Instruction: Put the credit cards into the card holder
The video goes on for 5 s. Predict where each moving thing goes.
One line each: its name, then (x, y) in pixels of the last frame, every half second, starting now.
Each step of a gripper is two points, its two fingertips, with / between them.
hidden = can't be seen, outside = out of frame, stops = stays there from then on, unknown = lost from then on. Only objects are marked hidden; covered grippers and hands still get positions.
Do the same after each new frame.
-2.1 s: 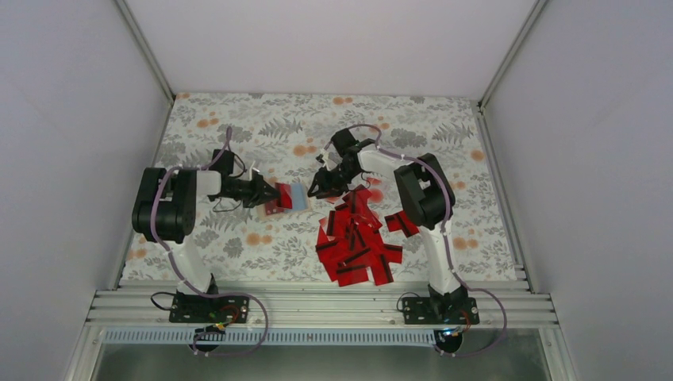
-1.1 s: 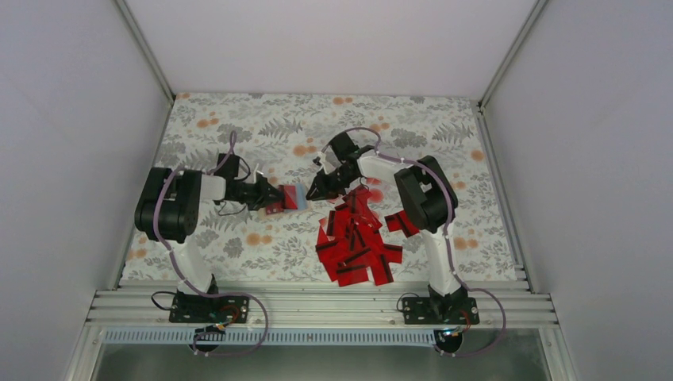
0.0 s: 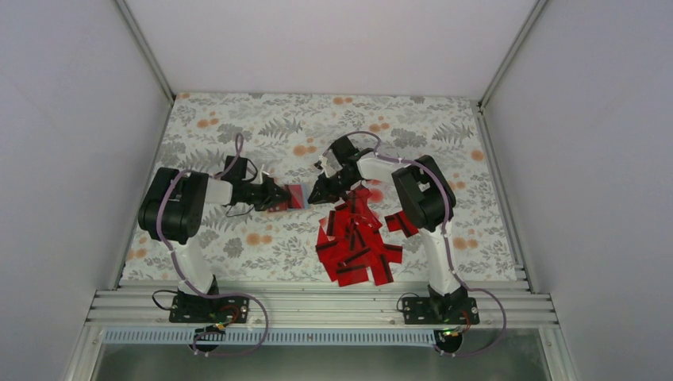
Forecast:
card holder with clear sleeves: (285, 198) (283, 197) (283, 196) (283, 196) (280, 197) (276, 200) (266, 202) (262, 203) (262, 203) (265, 202) (271, 201)
red credit card: (293, 196) (295, 196) (297, 195) (297, 195) (290, 197) (285, 199) (276, 200) (272, 201) (272, 201) (275, 200) (280, 199)
robot's left gripper: (290, 197)/(291, 197) (292, 196)/(293, 196) (293, 196)/(294, 195) (292, 196)/(295, 193) (285, 197)/(296, 190) (278, 198)/(296, 187) (263, 200)/(289, 190) (252, 196)/(280, 191) (262, 203)/(287, 199) (260, 205)/(287, 200) (273, 204)/(298, 199)

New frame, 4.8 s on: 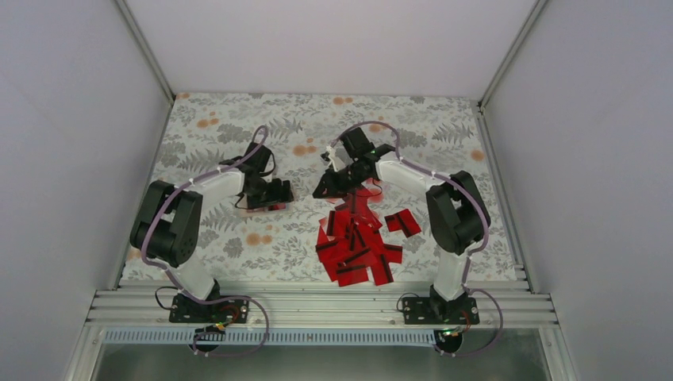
robot's left gripper: (267, 204)/(293, 199) (273, 201)/(298, 195) (262, 190)/(275, 187) (265, 197)/(271, 195) (270, 199)/(272, 198) (270, 199)/(273, 199) (271, 199)/(273, 199) (271, 200)/(274, 199) (272, 200)/(274, 199) (272, 199)/(274, 198) (267, 190)/(269, 190)
robot's right gripper: (314, 196)/(318, 196) (313, 195)/(317, 195) (290, 191)/(296, 191) (283, 193)/(290, 193) (286, 196)/(293, 196) (286, 198)/(293, 198) (285, 198)/(292, 199) (287, 198)/(292, 198) (285, 197)/(290, 198) (280, 193)/(285, 194) (275, 193)/(281, 194)

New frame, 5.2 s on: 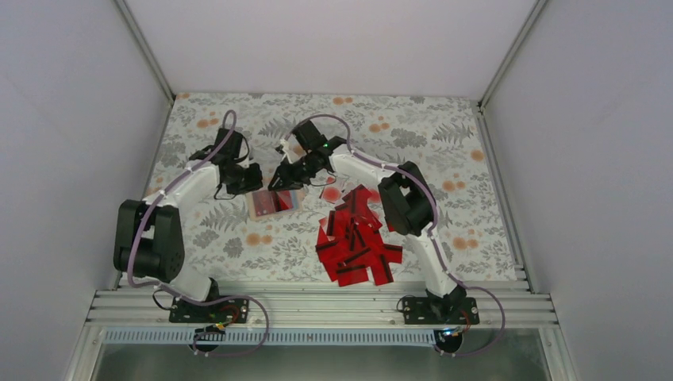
red credit card: (282, 200) (282, 200) (282, 199) (282, 198) (282, 198) (281, 196) (281, 196) (282, 196) (281, 196) (276, 198) (266, 204)
robot's left gripper: (259, 185)/(261, 185) (253, 189)/(255, 188) (266, 200)/(267, 200) (270, 204)/(270, 204) (273, 204)/(273, 204) (274, 203)/(275, 203) (275, 203)/(275, 203) (275, 203)/(275, 203) (275, 203)/(276, 203) (271, 199)/(272, 199) (262, 193)/(262, 193)
robot's right gripper: (269, 189)/(274, 190) (269, 194)/(276, 194) (289, 195)/(296, 195) (288, 194)/(295, 195) (288, 198)/(295, 198) (285, 194)/(292, 194) (286, 195)/(293, 196) (287, 196)/(294, 196) (284, 196)/(291, 196) (278, 198)/(285, 198) (269, 194)/(276, 194)

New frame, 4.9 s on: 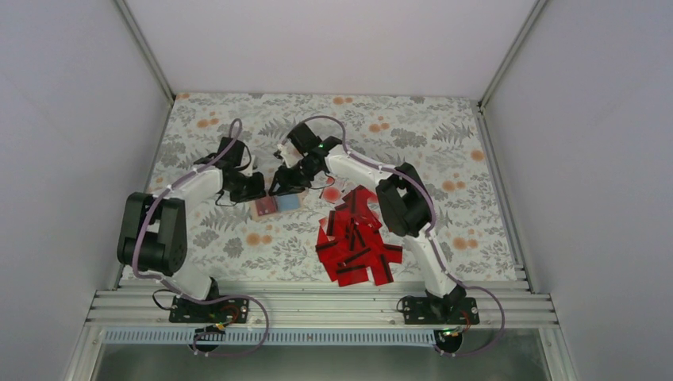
robot's left gripper: (264, 194)/(264, 194) (239, 193)/(240, 193) (211, 189)/(241, 179) (239, 181)/(263, 176) (304, 199)/(322, 203) (350, 214)/(361, 219) (358, 234)/(364, 237) stops
robot's right gripper: (270, 194)/(277, 194) (259, 200)/(266, 200) (260, 197)/(267, 196) (310, 174)/(318, 173) (368, 198)/(378, 200) (379, 224)/(390, 230) (374, 234)/(385, 241) (374, 232)/(384, 239) (373, 233)/(384, 240) (370, 237)/(380, 245) (370, 244)/(381, 252)

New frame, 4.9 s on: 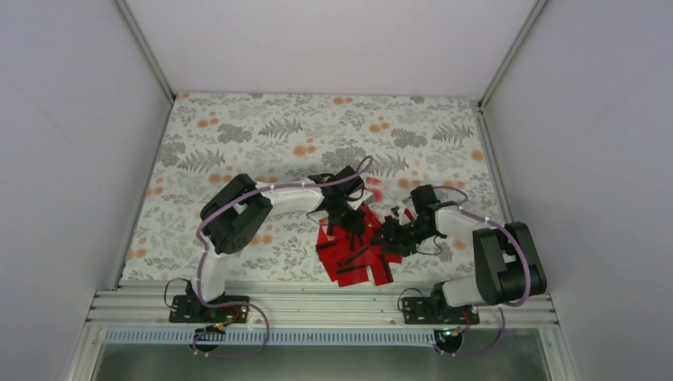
red credit card: (368, 238) (368, 238) (368, 238) (368, 238) (365, 218) (362, 196) (356, 167) (355, 134) (345, 120) (340, 118) (337, 118)
robot's left gripper: (360, 231)/(363, 233) (360, 232)/(363, 233) (361, 231)/(364, 233) (360, 231)/(363, 232) (349, 221)/(356, 224) (336, 185)/(353, 188) (319, 156)/(337, 148) (331, 140)/(338, 127) (338, 130)/(340, 119) (338, 125)/(339, 119) (334, 122)/(334, 118)
robot's right gripper: (370, 244)/(382, 251) (368, 243)/(376, 250) (368, 237)/(373, 241) (369, 241)/(370, 242) (368, 229)/(369, 230) (368, 197)/(369, 198) (364, 163)/(364, 164) (363, 131)/(363, 132) (352, 118)/(352, 120) (346, 120)/(346, 121) (345, 121)/(345, 122)

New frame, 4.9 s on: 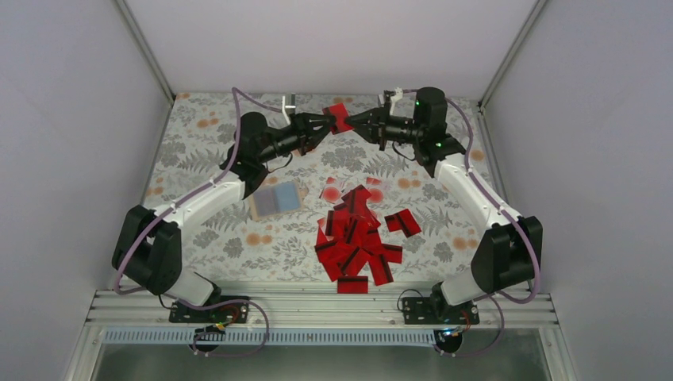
red credit card: (338, 118) (336, 118) (293, 135) (258, 187) (263, 195) (267, 204) (271, 212) (273, 210) (273, 204) (273, 198) (278, 196)
robot's left gripper: (334, 122)/(335, 118) (333, 121)/(333, 121) (285, 136)/(285, 135) (255, 191)/(256, 191) (262, 206)/(263, 206) (266, 208)/(266, 207) (268, 212)/(269, 212) (269, 211)/(270, 211) (270, 205)/(270, 204) (270, 198)/(271, 198) (275, 197)/(275, 196)
robot's right gripper: (345, 121)/(345, 122) (342, 121)/(343, 123) (337, 126)/(342, 134) (311, 163)/(319, 168) (298, 175)/(306, 177) (291, 179)/(298, 182) (290, 181)/(297, 183) (290, 181)/(297, 183) (291, 184)/(298, 186) (294, 187)/(300, 189) (296, 193)/(302, 195)

